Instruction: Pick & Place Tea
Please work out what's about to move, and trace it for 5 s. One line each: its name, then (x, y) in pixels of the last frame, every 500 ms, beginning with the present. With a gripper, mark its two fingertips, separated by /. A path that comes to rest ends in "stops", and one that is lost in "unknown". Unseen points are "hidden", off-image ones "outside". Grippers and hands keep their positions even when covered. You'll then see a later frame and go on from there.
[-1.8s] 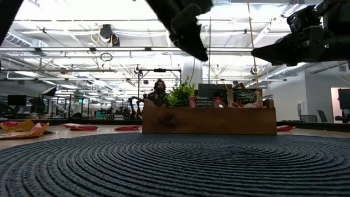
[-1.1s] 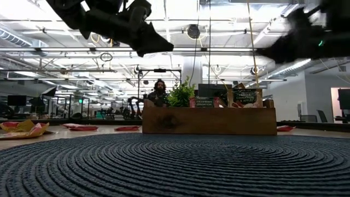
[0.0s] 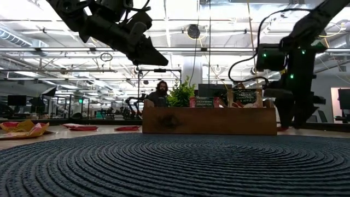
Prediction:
red strawberry tea packet: (283, 129) hidden hidden hidden hidden hidden hidden hidden hidden hidden (194, 68)
robot's left gripper: (170, 64)/(170, 64) (170, 65)/(170, 64) (169, 66)/(169, 65) (168, 67)/(169, 66) (169, 66)/(169, 66) (169, 66)/(169, 66) (168, 67)/(169, 66) (168, 67)/(169, 66) (173, 58)/(173, 57) (178, 62)/(184, 52) (196, 62)/(202, 49)
robot's right gripper: (284, 128)/(297, 128) (270, 130)/(283, 132) (278, 131)/(290, 131) (253, 119)/(263, 121) (248, 113)/(256, 111) (253, 135)/(263, 131) (248, 131)/(255, 129) (254, 133)/(255, 133) (223, 86)/(224, 86) (197, 77)/(197, 77) (196, 77)/(197, 76)

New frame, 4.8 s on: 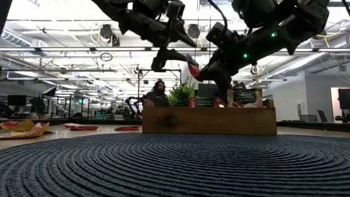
red strawberry tea packet: (194, 68) (194, 67) (193, 66) (193, 66) (180, 51) (190, 61) (200, 84) (201, 96) (202, 105) (202, 109) (201, 111)
robot's left gripper: (193, 61)/(199, 48) (186, 74)/(193, 63) (188, 72)/(194, 61) (192, 62)/(192, 61) (173, 35)/(173, 35) (191, 57)/(190, 57) (201, 81)/(201, 81) (201, 95)/(200, 95) (204, 102)/(204, 102) (203, 106)/(202, 106) (203, 101)/(201, 102)
robot's right gripper: (196, 77)/(197, 77) (195, 75)/(196, 74) (195, 74)/(196, 73) (195, 74)/(195, 73) (198, 64)/(203, 61) (225, 43)/(229, 42) (227, 46)/(232, 45) stops

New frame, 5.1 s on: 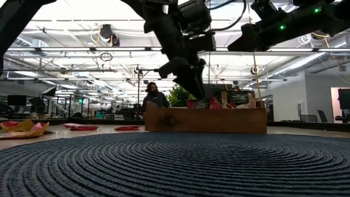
blue woven placemat: (202, 156) (202, 156) (202, 156) (201, 156) (199, 156) (199, 157) (198, 157) (192, 150) (184, 141) (181, 142) (183, 150)
robot's left gripper: (204, 98)/(202, 99) (194, 97)/(194, 97) (193, 116)/(193, 116) (190, 117)/(190, 117) (187, 118)/(187, 118) (183, 116)/(183, 116) (187, 92)/(187, 92) (185, 119)/(185, 119) (178, 115)/(177, 115) (181, 104)/(181, 104) (178, 112)/(178, 112)
robot's right gripper: (228, 48)/(232, 47) (228, 49)/(233, 48) (228, 49)/(233, 48) (228, 49)/(233, 48) (228, 51)/(233, 50) (229, 53)/(233, 53) (229, 53)/(234, 53) (230, 56)/(234, 55) stops

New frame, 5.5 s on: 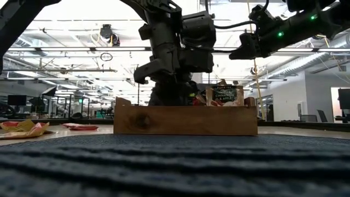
red strawberry tea packet: hidden hidden (186, 111) (186, 110) (186, 110) (186, 110) (186, 110) (185, 110) (183, 110) (181, 110) (177, 111)
red strawberry tea packet: hidden hidden hidden hidden hidden hidden hidden (237, 116) (219, 91) (202, 71) (195, 70)
wooden tea box: (185, 118) (188, 119) (187, 118) (186, 118) (186, 118) (186, 118) (186, 118) (185, 118) (183, 118) (180, 118) (176, 118)
blue woven placemat: (185, 159) (186, 156) (187, 154) (187, 153) (187, 153) (187, 153) (187, 153) (186, 153) (185, 153) (183, 153) (180, 153)
robot's left gripper: (177, 128)/(177, 128) (182, 126)/(181, 126) (183, 119)/(183, 119) (190, 106)/(190, 107) (191, 76)/(190, 76) (191, 59)/(191, 58) (179, 67)/(180, 66) (178, 69)/(178, 68) (187, 54)/(189, 50) (191, 64)/(193, 59) (194, 61)/(196, 55)
robot's right gripper: (230, 57)/(234, 56) (230, 57)/(234, 56) (231, 59)/(235, 58) (231, 61)/(236, 60) (231, 73)/(234, 71) (242, 118)/(241, 115) (244, 141)/(241, 135) (248, 140)/(248, 140) (220, 86)/(220, 86) (191, 76)/(191, 76) (187, 75)/(187, 75)

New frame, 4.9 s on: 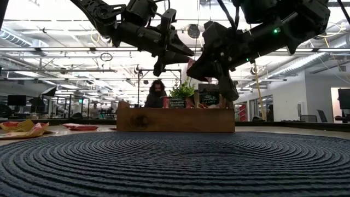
red strawberry tea packet: (195, 70) (195, 70) (196, 70) (197, 70) (186, 76) (175, 82) (174, 87) (179, 98) (180, 102) (176, 101) (176, 100)
robot's left gripper: (194, 61)/(196, 56) (193, 65)/(198, 53) (196, 66)/(197, 62) (196, 60)/(196, 60) (185, 51)/(185, 51) (171, 65)/(171, 65) (170, 69)/(170, 69) (178, 87)/(178, 87) (178, 89)/(178, 89) (172, 88)/(172, 88) (173, 87)/(173, 87)
robot's right gripper: (187, 75)/(187, 75) (187, 75)/(187, 75) (187, 75)/(187, 75) (188, 72)/(188, 72) (212, 53)/(212, 53) (234, 52)/(234, 52) (234, 57)/(234, 57) stops

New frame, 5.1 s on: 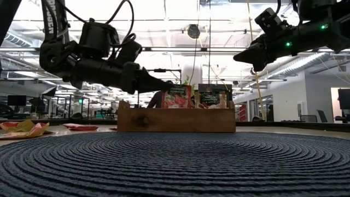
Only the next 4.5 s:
robot's left gripper: (173, 87)/(173, 87) (167, 83)/(167, 83) (170, 86)/(170, 86) (177, 90)/(177, 90) (176, 83)/(176, 83) (172, 88)/(172, 88) (169, 87)/(169, 87) (168, 89)/(168, 89) (172, 90)/(172, 90) (185, 79)/(185, 79)

